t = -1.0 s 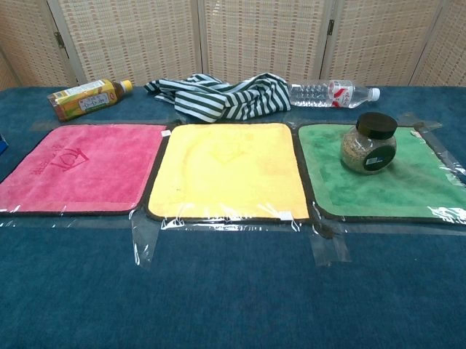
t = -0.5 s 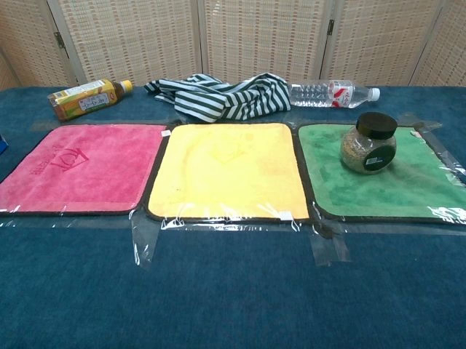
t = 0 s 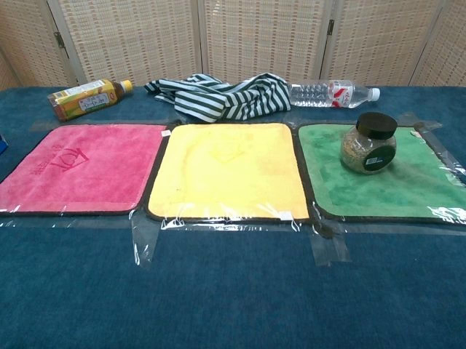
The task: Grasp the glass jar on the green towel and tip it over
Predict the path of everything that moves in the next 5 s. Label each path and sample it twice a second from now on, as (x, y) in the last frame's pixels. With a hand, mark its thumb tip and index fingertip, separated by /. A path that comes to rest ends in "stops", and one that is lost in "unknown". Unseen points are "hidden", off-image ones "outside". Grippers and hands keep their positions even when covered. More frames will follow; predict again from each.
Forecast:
glass jar with black lid: (369, 144) (369, 144) (369, 144) (361, 145) (349, 153) (347, 173) (353, 185) (345, 184) (311, 175) (270, 163) (250, 156)
right robot hand: outside (456, 138)/(438, 68) (421, 139)/(408, 76) (391, 139)/(374, 83) (373, 141)/(353, 82) (364, 148)/(342, 87) (379, 167)/(346, 104) (381, 187)/(341, 118) (344, 180)/(307, 111) (299, 165)/(264, 98) (277, 156)/(242, 90)

